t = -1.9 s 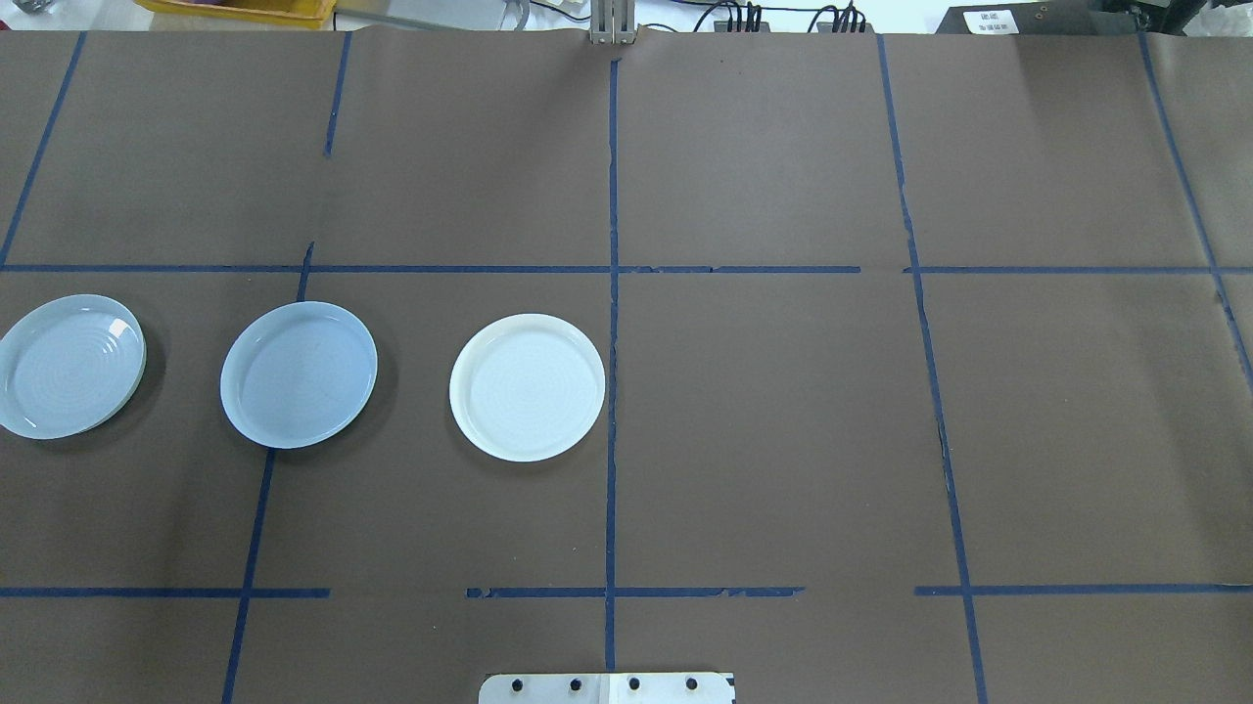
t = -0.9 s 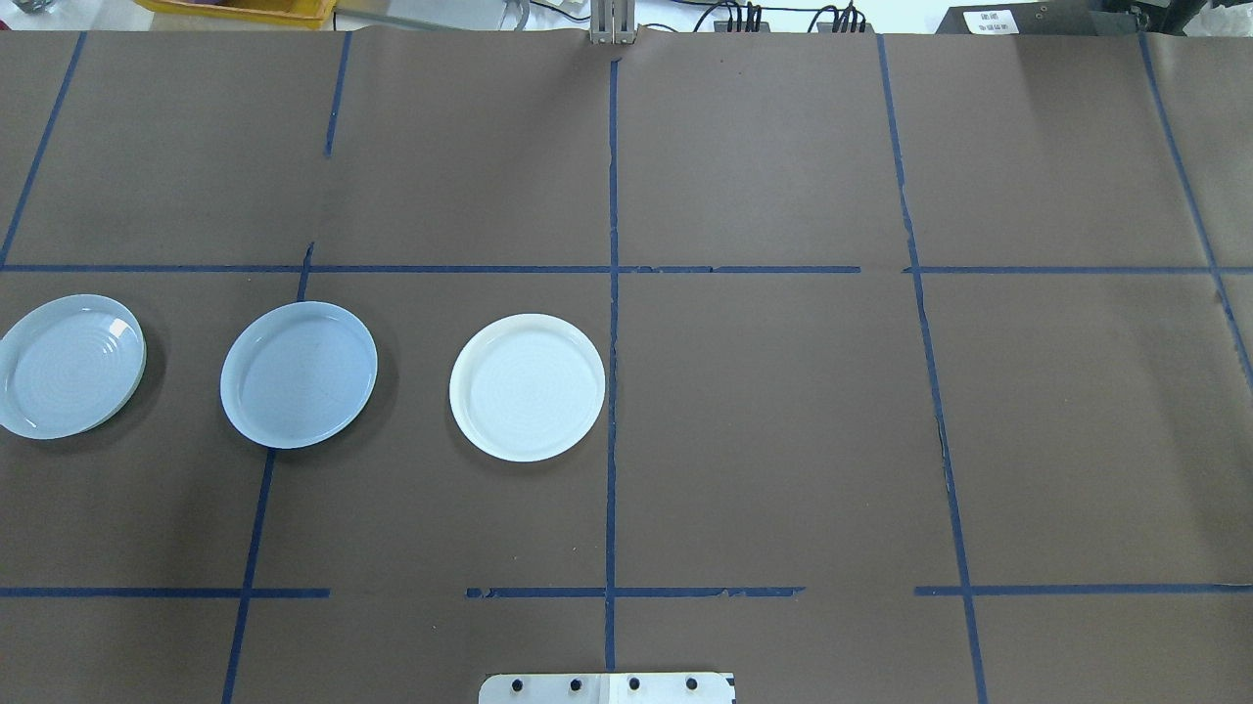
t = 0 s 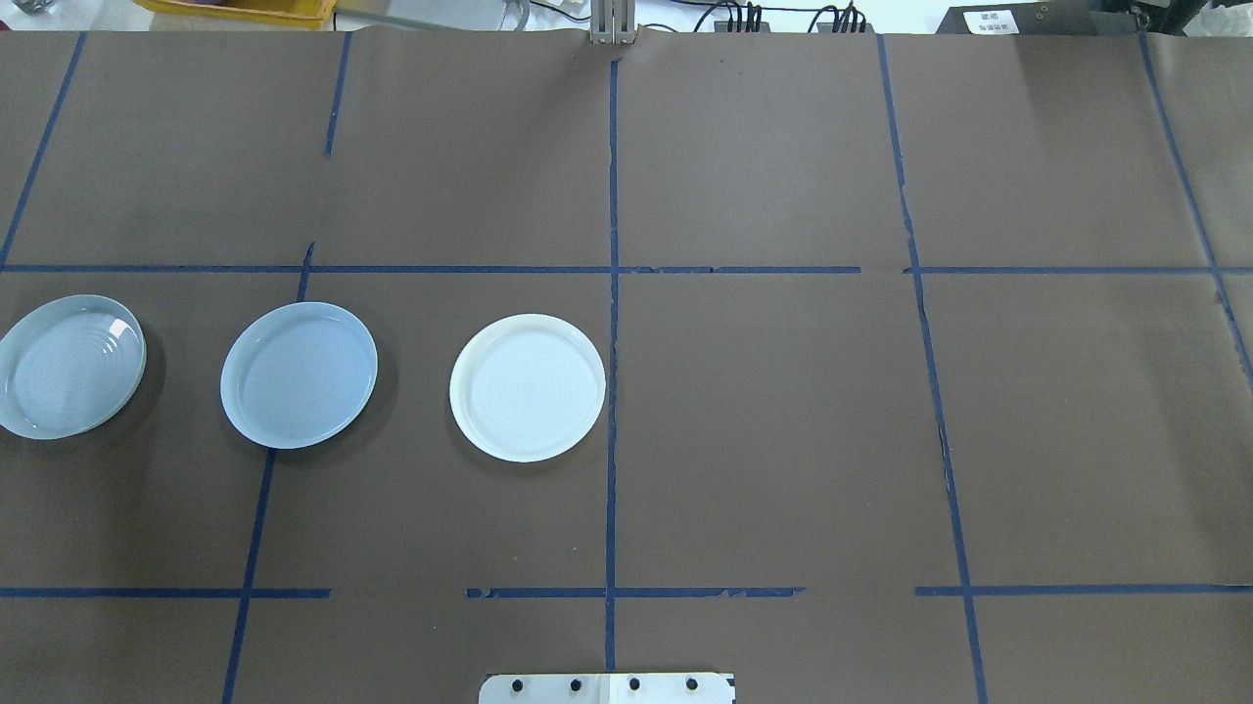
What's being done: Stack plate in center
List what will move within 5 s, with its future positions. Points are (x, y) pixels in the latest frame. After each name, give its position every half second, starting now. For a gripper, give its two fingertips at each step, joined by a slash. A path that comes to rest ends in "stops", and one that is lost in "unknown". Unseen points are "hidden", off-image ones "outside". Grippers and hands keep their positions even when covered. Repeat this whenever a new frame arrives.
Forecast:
light blue plate: (69, 366) (69, 366) (69, 366) (69, 366) (70, 371) (113, 351) (197, 343) (266, 355) (296, 371) stops
black robot gripper: outside (20, 364)/(0, 383) (15, 368)/(0, 383) (8, 369)/(0, 377) (8, 371)/(0, 377) (43, 353)/(34, 357) (125, 353)/(115, 357) (194, 365)/(184, 369) (252, 348)/(214, 367) (356, 335)/(295, 368) (479, 377)/(417, 410)

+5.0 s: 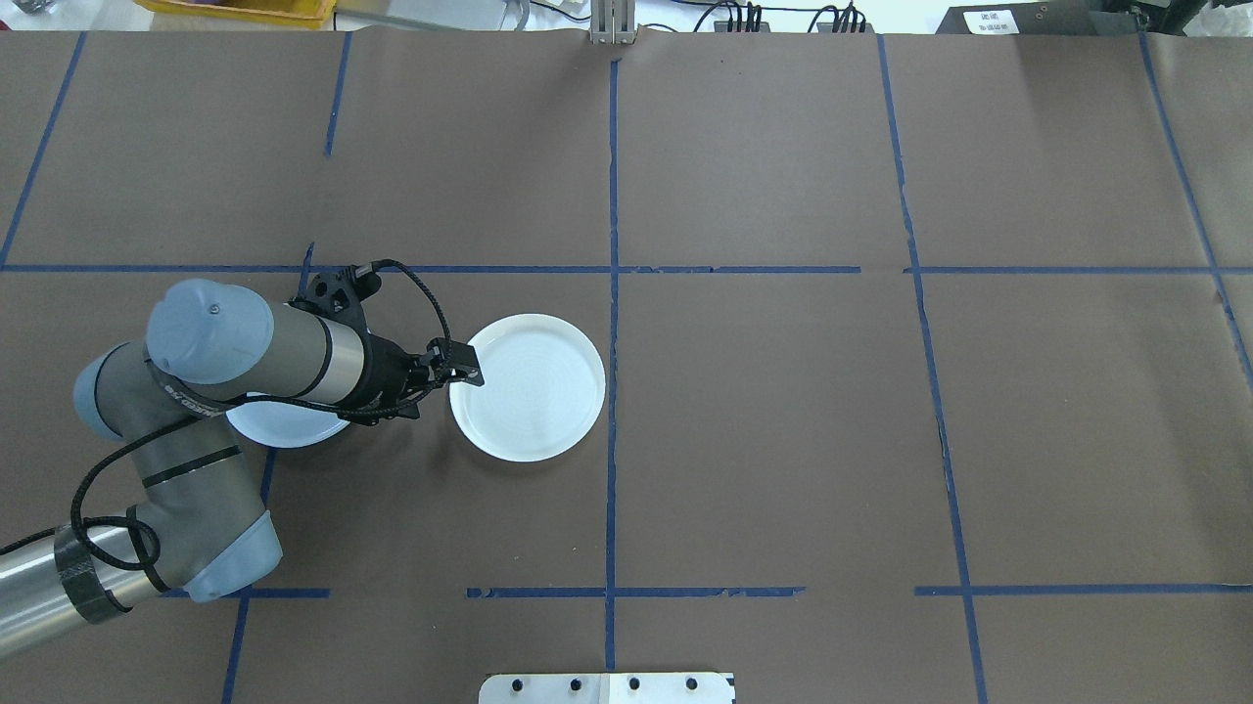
white plate: (527, 387) (528, 388) (532, 391) (510, 381) (415, 367) (300, 367) (284, 371) (294, 372) stops
black robot gripper: (482, 377)/(419, 411) (486, 404)/(448, 424) (476, 413)/(459, 421) (443, 400)/(436, 404) (344, 376)/(335, 380) (229, 368)/(221, 372) (209, 365)/(201, 370) (221, 354)/(179, 364) (168, 314)/(103, 325) (62, 282)/(17, 293) outside

